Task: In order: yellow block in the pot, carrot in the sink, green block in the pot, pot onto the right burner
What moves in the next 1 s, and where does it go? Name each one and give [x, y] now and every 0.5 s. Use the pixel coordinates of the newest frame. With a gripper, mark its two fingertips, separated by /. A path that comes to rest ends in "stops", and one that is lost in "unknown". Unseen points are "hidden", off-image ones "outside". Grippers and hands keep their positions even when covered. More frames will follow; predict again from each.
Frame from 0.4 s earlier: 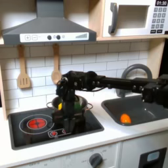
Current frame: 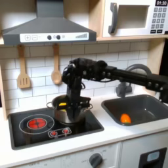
gripper: [71, 118]/[73, 118] [73, 105]/[86, 104] [73, 104]/[88, 102]

